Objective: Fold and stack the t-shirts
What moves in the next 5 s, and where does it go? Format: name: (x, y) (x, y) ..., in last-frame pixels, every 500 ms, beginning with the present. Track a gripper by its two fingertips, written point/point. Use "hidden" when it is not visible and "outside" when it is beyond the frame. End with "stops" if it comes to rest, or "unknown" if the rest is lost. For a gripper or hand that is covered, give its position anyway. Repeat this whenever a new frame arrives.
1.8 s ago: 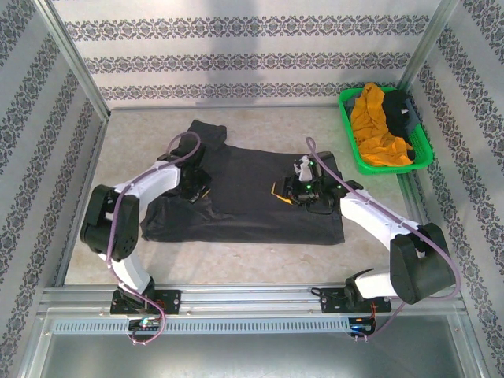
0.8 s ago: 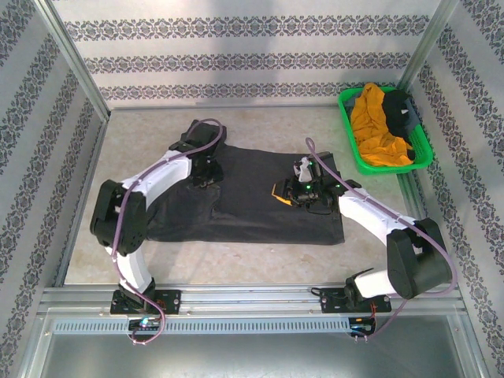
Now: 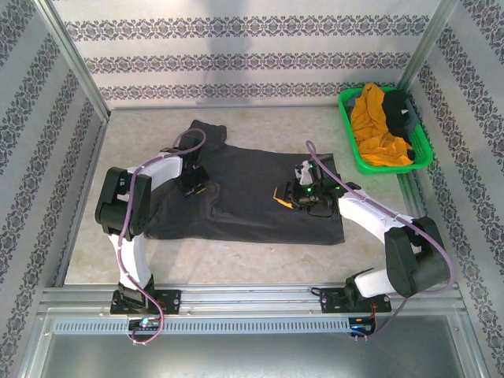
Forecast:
dark gray t-shirt: (243, 193) (243, 192) (235, 197) (228, 202) (220, 207) stops
robot's left gripper: (201, 190)/(201, 189) (184, 191)/(191, 185) (166, 218)/(170, 213) (148, 232)/(153, 224) (152, 161)/(158, 153) (161, 134)/(167, 127) (172, 137)/(183, 130) (175, 141)/(179, 139) (176, 146)/(176, 145) (179, 146)/(179, 146) (180, 148)/(180, 148)
robot's right gripper: (274, 196)/(279, 199) (305, 201)/(307, 203) (304, 223)/(307, 224) (294, 229)/(300, 232) (285, 160)/(292, 165) (285, 147)/(292, 152) (287, 149)/(294, 154) (288, 149)/(295, 154) (303, 153)/(310, 159) (309, 156)/(316, 161) (311, 162)/(312, 163)

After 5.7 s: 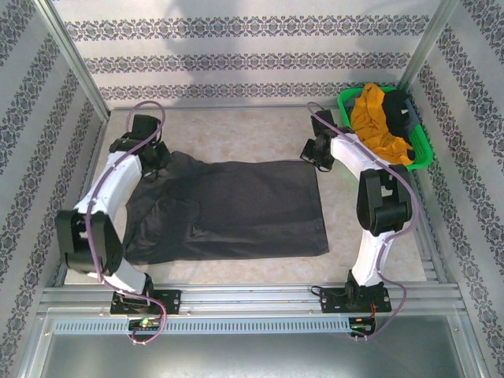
dark gray t-shirt: (220, 209) (221, 222) (222, 225) (222, 226) (223, 226) (223, 226) (223, 226) (223, 227) (223, 228) (224, 228) (225, 223)
robot's left gripper: (161, 162)/(161, 162) (138, 194)/(138, 194) (134, 217)/(134, 217) (135, 232)/(135, 232) (143, 247)/(143, 247) (143, 246)/(143, 246) (153, 245)/(153, 245) (159, 249)/(159, 249) (155, 242)/(170, 232) (153, 208)/(160, 201) (136, 221)/(142, 213)
robot's right gripper: (312, 161)/(312, 161) (319, 181)/(319, 181) (322, 193)/(323, 193) (324, 202)/(324, 202) (324, 205)/(329, 207) (313, 208)/(315, 209) (316, 218)/(317, 218) (317, 218)/(317, 218) (315, 212)/(315, 212) (300, 209)/(301, 209) (300, 205)/(302, 206)

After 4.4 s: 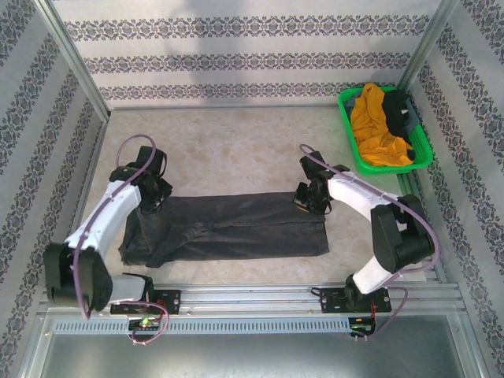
dark gray t-shirt: (224, 228) (225, 226) (228, 211) (232, 183) stops
robot's left gripper: (156, 203)/(163, 195) (136, 220)/(141, 213) (142, 206)/(148, 197) (150, 173)/(160, 162) (180, 179)/(188, 173) (190, 185)/(191, 185) (209, 194)/(209, 194) (213, 206)/(224, 199) (175, 204)/(184, 197) (166, 207)/(174, 200) (173, 201)/(173, 201)
robot's right gripper: (302, 207)/(302, 207) (300, 207)/(302, 208) (302, 188)/(305, 189) (298, 148)/(305, 154) (253, 162)/(260, 167) (255, 166)/(262, 170) (257, 170)/(264, 175) (260, 176)/(266, 180) (260, 179)/(265, 182) (255, 181)/(260, 185) (254, 180)/(259, 184)

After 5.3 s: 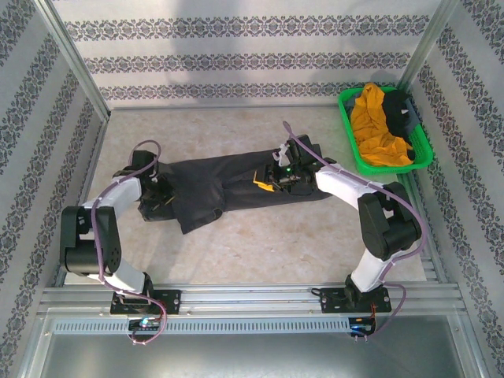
dark gray t-shirt: (231, 185) (232, 184) (232, 183) (232, 183) (237, 181) (253, 177) (269, 180) (269, 180) (255, 183) (253, 183) (251, 183)
robot's left gripper: (171, 198)/(171, 198) (164, 175)/(165, 175) (155, 181)/(159, 179) (160, 184)/(166, 179) (181, 201)/(185, 195) (197, 155)/(201, 150) (235, 134)/(242, 126) (225, 142)/(234, 132) (206, 191)/(214, 182) (203, 223)/(213, 215) (216, 256)/(226, 250)
robot's right gripper: (254, 180)/(259, 184) (254, 179)/(259, 183) (260, 177)/(265, 181) (285, 160)/(288, 162) (305, 171)/(309, 173) (306, 227)/(311, 228) (263, 241)/(270, 243) (296, 214)/(304, 219) (266, 234)/(273, 237) (268, 234)/(278, 238) (283, 251)/(292, 256)

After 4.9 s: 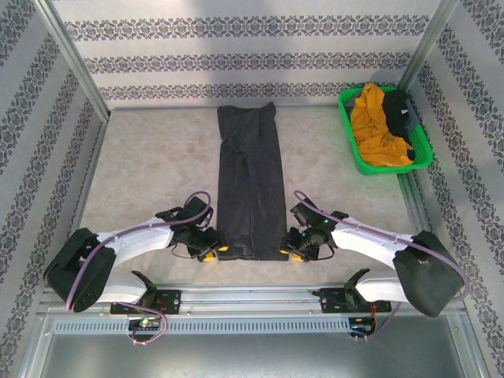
dark gray t-shirt: (251, 183) (251, 183) (251, 183) (251, 175) (250, 164) (250, 154) (250, 153) (249, 153) (248, 158) (245, 173) (247, 160)
robot's left gripper: (215, 256)/(225, 249) (221, 254)/(223, 253) (224, 255)/(224, 255) (226, 219)/(226, 219) (225, 159)/(225, 159) (213, 177)/(222, 166) (217, 208)/(223, 196) (230, 192)/(230, 191) (218, 210)/(218, 210) (213, 217)/(213, 217) (216, 143)/(217, 143)
robot's right gripper: (283, 251)/(292, 256) (287, 253)/(289, 254) (285, 252)/(285, 252) (281, 215)/(281, 215) (275, 162)/(275, 162) (275, 158)/(287, 167) (277, 192)/(286, 202) (278, 191)/(278, 192) (275, 203)/(276, 203) (274, 220)/(274, 220) (273, 152)/(274, 153)

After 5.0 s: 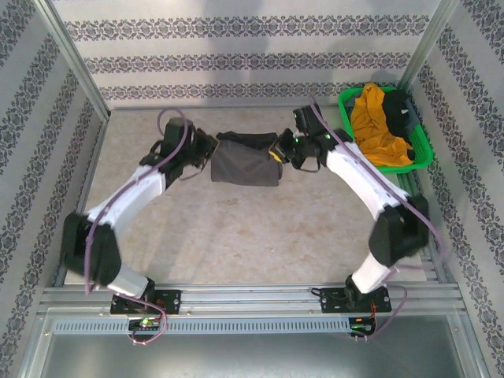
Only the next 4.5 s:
dark gray t-shirt: (247, 160) (244, 157) (244, 157) (235, 153) (226, 150) (180, 141) (150, 137) stops
robot's left gripper: (216, 144)/(216, 144) (212, 138)/(218, 127) (226, 199)/(234, 185) (254, 184)/(259, 169) (255, 172)/(255, 172) (186, 157)/(186, 156) (157, 155)/(157, 153) (148, 163)/(153, 142) (142, 172)/(165, 153) (134, 199)/(162, 195)
robot's right gripper: (273, 153)/(274, 154) (264, 126)/(273, 136) (285, 170)/(293, 182) (288, 180)/(296, 191) (294, 183)/(302, 194) (291, 182)/(299, 193) (284, 173)/(291, 183) (284, 167)/(294, 179) (329, 143)/(348, 160) (335, 189)/(362, 195)

